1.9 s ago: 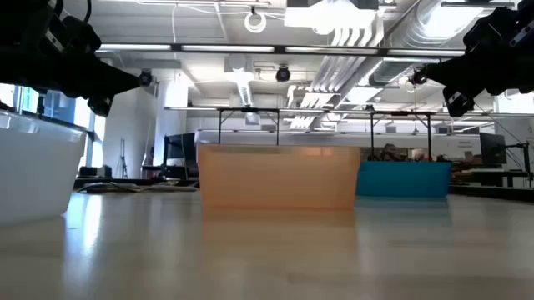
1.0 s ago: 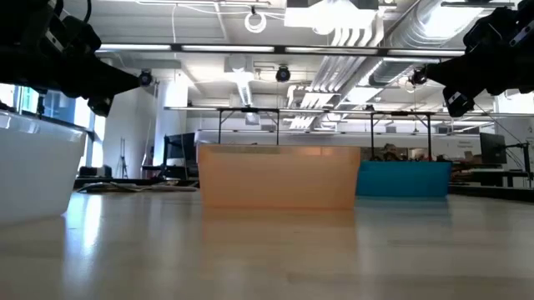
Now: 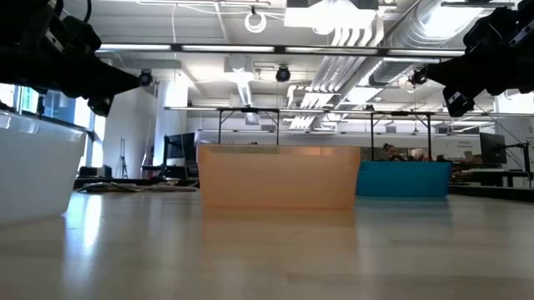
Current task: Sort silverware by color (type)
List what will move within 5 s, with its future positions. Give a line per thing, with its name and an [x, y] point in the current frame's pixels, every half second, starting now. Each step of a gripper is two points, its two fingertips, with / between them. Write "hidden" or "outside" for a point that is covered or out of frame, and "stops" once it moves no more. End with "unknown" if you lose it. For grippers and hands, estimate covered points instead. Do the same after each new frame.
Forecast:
robot's left gripper: [144, 86]/[144, 86] [144, 86]/[144, 86] [144, 86]/[144, 86] [144, 86]/[144, 86] [144, 86]/[144, 86] [144, 86]/[144, 86] [144, 86]/[144, 86] [144, 86]/[144, 86] [144, 86]/[144, 86] [144, 86]/[144, 86] outside
robot's right gripper: [422, 76]/[422, 76] [422, 76]/[422, 76] [422, 76]/[422, 76] [422, 76]/[422, 76] [422, 76]/[422, 76] [419, 77]/[419, 77] [414, 69]/[414, 69] outside outside [390, 10]/[390, 10] [387, 10]/[387, 10]

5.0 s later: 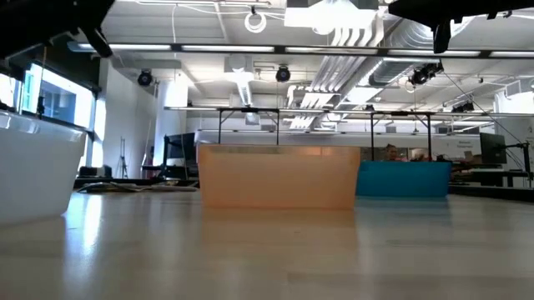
robot's left gripper: outside outside outside outside [205, 7]/[205, 7] [206, 8]/[206, 8] [206, 8]/[206, 8] [206, 27]/[206, 26] [169, 108]/[181, 104] [158, 159]/[172, 156] [153, 183]/[166, 183]
robot's right gripper: [387, 10]/[387, 10] outside outside [336, 10]/[336, 10] outside outside outside outside [328, 4]/[328, 4] [329, 12]/[329, 12] [329, 13]/[329, 13]

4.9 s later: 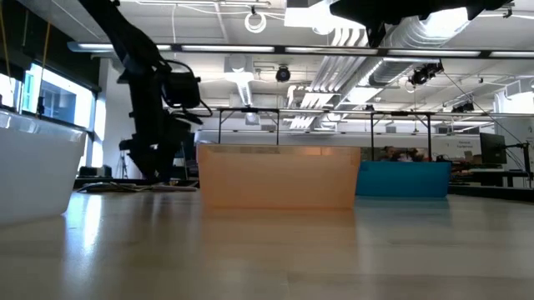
dark metal spoon: [167, 188] [169, 189] [170, 189] [170, 189] [169, 189] [167, 187] [185, 131] [216, 39] hidden [240, 3] [240, 2]
robot's left gripper: [155, 179]/[168, 180] [160, 181]/[170, 181] [162, 182]/[168, 183] [159, 188]/[165, 190] [160, 193]/[160, 193] [161, 187]/[161, 187] [171, 169]/[171, 169] [222, 41]/[223, 40] outside outside outside
robot's right gripper: [329, 12]/[329, 12] [330, 19]/[330, 19] [330, 23]/[330, 23] [330, 23]/[330, 23] [330, 23]/[330, 23] [330, 23]/[330, 23] [330, 24]/[330, 24] [330, 20]/[330, 20] outside outside outside

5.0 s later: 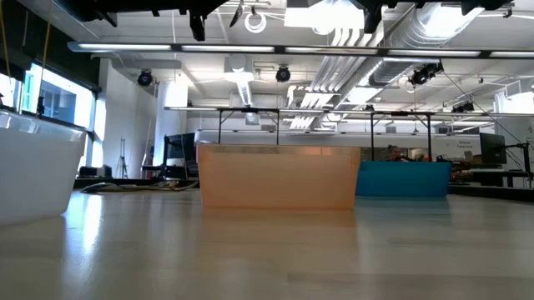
dark metal spoon: [240, 2] [241, 4] [243, 10] [247, 19] [249, 24] [256, 25] [257, 25] [275, 22] [297, 18] [340, 14] [365, 15]
robot's left gripper: outside outside [250, 2]/outside [255, 18]/[256, 17] [255, 16]/[255, 14] [255, 20]/[255, 20] [254, 20]/[254, 20] [253, 24]/[253, 20] [226, 34]/[229, 17] [221, 22]/[223, 5] [222, 18]/[223, 2]
robot's right gripper: outside outside outside outside/[257, 10] outside/[252, 9] [249, 2]/[250, 5] [249, 2]/[250, 4] [249, 1]/[249, 2] outside outside outside

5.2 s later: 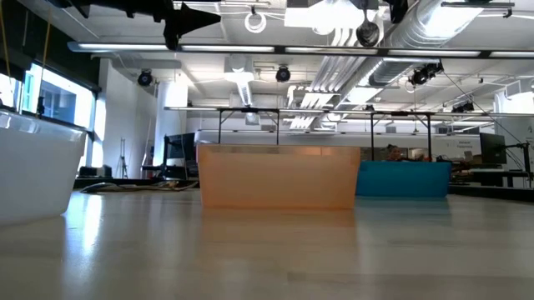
dark metal spoon: [366, 17] [363, 18] [363, 35] [384, 100] [400, 148] hidden hidden hidden hidden hidden hidden
robot's right gripper: outside outside [346, 6]/[346, 7] [368, 105]/[368, 105] [382, 155]/[382, 155] [388, 177]/[388, 177] [391, 190]/[390, 190] [390, 190]/[390, 190] [390, 187]/[392, 187] [387, 144]/[388, 145] [357, 44]/[355, 57]

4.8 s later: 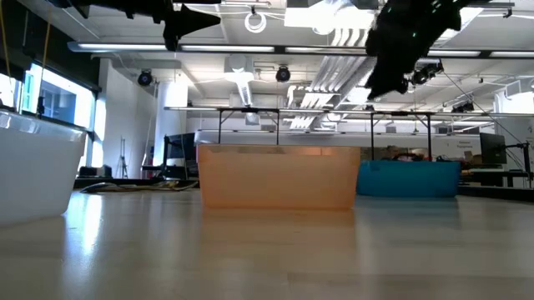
robot's right gripper: [365, 82]/[366, 92] outside/[339, 12] [338, 2]/[335, 16] [338, 2]/[335, 16] [338, 2]/[335, 16] [423, 19]/[430, 45] outside outside outside outside outside

